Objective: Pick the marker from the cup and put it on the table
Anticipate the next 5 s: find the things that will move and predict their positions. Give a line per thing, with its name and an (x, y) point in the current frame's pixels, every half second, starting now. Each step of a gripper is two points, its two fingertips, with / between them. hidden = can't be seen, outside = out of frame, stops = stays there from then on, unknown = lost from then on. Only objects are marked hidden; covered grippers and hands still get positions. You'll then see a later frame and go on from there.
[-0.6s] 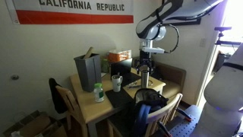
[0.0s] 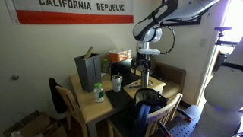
black and white marker: (118, 80) (118, 80) (118, 80) (118, 80) (118, 80) (117, 80) (117, 80) (116, 77) (115, 72) (115, 66) (114, 63)
gripper: (146, 74)/(135, 74) (133, 75)/(123, 76) (123, 75)/(114, 77) (119, 74)/(110, 76) (119, 76)/(110, 77) (117, 77)/(112, 78) (115, 77)/(114, 78) (114, 77)/(114, 77) (114, 72)/(113, 72) (114, 62)/(113, 62) (112, 55)/(111, 56)

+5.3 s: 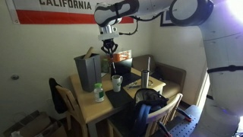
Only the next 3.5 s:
black and white marker: (114, 64) (115, 76) (108, 81) (107, 84) (109, 87) (111, 89) (112, 90) (112, 92)
gripper: (112, 58)/(111, 58) (113, 72)/(112, 72) (108, 77)/(107, 77) (107, 81)/(106, 81) (110, 83)/(109, 84) (113, 84)/(110, 86) (114, 83)/(106, 87) (116, 76)/(107, 79)

